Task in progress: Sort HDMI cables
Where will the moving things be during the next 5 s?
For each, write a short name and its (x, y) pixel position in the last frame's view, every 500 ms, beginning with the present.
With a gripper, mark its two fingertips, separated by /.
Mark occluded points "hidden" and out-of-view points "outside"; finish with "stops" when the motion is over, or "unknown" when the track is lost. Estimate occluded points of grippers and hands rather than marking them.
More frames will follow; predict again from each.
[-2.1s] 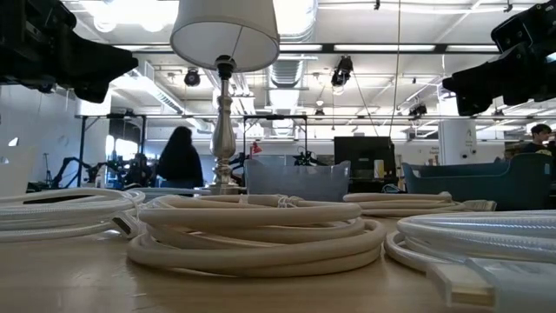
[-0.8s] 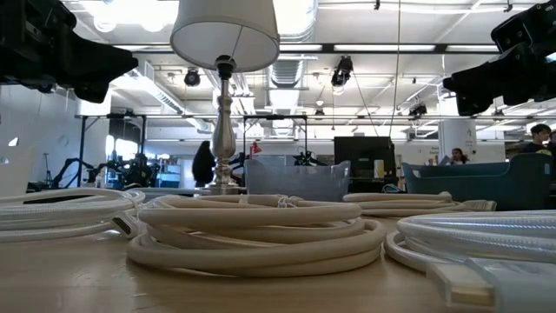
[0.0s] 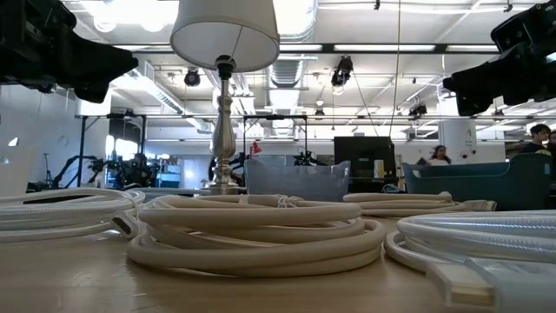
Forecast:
light blue coiled cable: (165, 195) (165, 195) (165, 195) (165, 195) (165, 195) (165, 195) (165, 195) (165, 195) (165, 195) (164, 183) (133, 148)
robot's left gripper: (134, 69)/(130, 64) (135, 67)/(130, 62) (139, 67)/(138, 62) (142, 69)/(141, 64) (157, 92)/(160, 85) (161, 134)/(167, 132) (171, 171)/(178, 172) (166, 189)/(174, 192) (161, 195)/(168, 198) (167, 198)/(168, 198) (169, 132)/(170, 132)
robot's right gripper: (450, 80)/(444, 83) (451, 79)/(444, 84) (446, 58)/(441, 62) (423, 53)/(421, 58) (407, 60)/(406, 68) (396, 90)/(398, 98) (378, 89)/(381, 97) (354, 119)/(359, 124) (323, 139)/(330, 143) (311, 134)/(319, 138) (311, 131)/(319, 136)

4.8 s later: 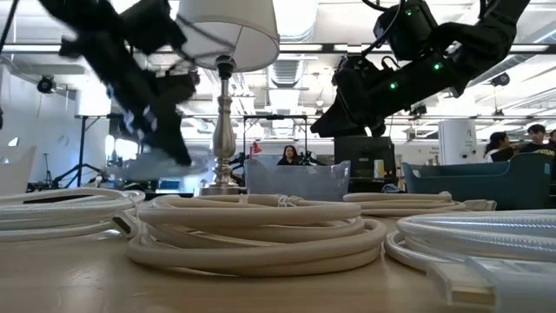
light blue coiled cable: (162, 165) (90, 123) (33, 90) hidden hidden hidden hidden hidden hidden hidden hidden
robot's left gripper: (185, 155)/(186, 155) (151, 95)/(152, 94) outside outside outside outside outside outside outside outside outside

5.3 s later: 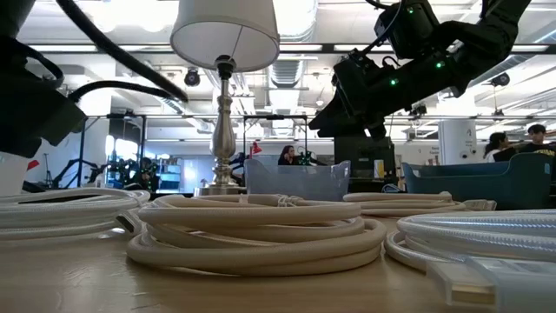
light blue coiled cable: hidden (14, 183) (36, 50) (69, 85) (64, 60) (9, 116) hidden hidden hidden hidden hidden
robot's left gripper: outside outside (23, 61)/(18, 60) (107, 73)/(105, 74) (84, 65)/(83, 65) outside outside outside outside outside outside

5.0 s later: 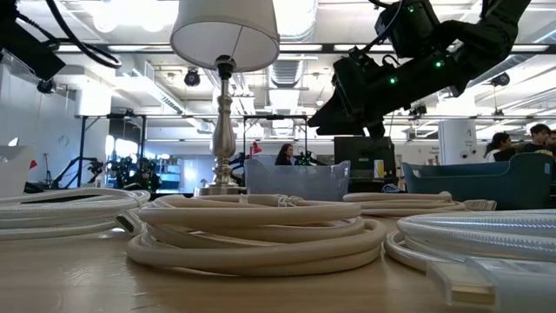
beige coiled cable: (247, 203) (247, 203) (247, 203) (247, 203) (247, 203) (268, 160) (288, 118) (292, 144) (295, 170) (297, 177) (298, 179)
robot's left gripper: outside (73, 84)/(78, 84) (127, 86)/(131, 87) (172, 101)/(175, 103) (173, 106)/(176, 108) (166, 116)/(169, 119) (169, 116)/(173, 119) (171, 116)/(175, 119) stops
robot's right gripper: (308, 125)/(315, 132) (304, 116)/(308, 125) (291, 102)/(293, 112) (249, 165)/(253, 168) (242, 223)/(244, 218) (253, 206)/(253, 205) (275, 127)/(275, 125) (274, 151)/(276, 149) (279, 184)/(282, 180) (272, 172)/(278, 165) (313, 138)/(318, 134)

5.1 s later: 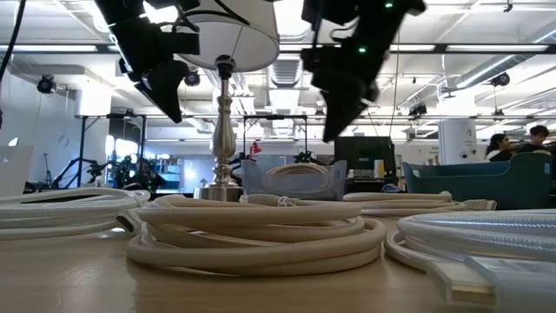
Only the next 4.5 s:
beige coiled cable: (408, 206) (408, 206) (409, 206) (411, 206) (394, 193) (331, 141) (301, 120) (295, 145) (297, 164) (297, 170)
robot's left gripper: (175, 115)/(179, 118) (176, 115)/(180, 118) (178, 114)/(182, 117) (179, 114)/(183, 117) (181, 113)/(185, 116) (185, 112)/(189, 114) (187, 111)/(191, 114) stops
robot's right gripper: (327, 143)/(332, 141) (386, 198)/(392, 198) (373, 192)/(379, 195) (386, 220)/(394, 221) (372, 201)/(373, 201) (304, 117)/(304, 117) (271, 110)/(272, 110) (271, 146)/(273, 145) (271, 158)/(276, 156) (271, 146)/(279, 144)

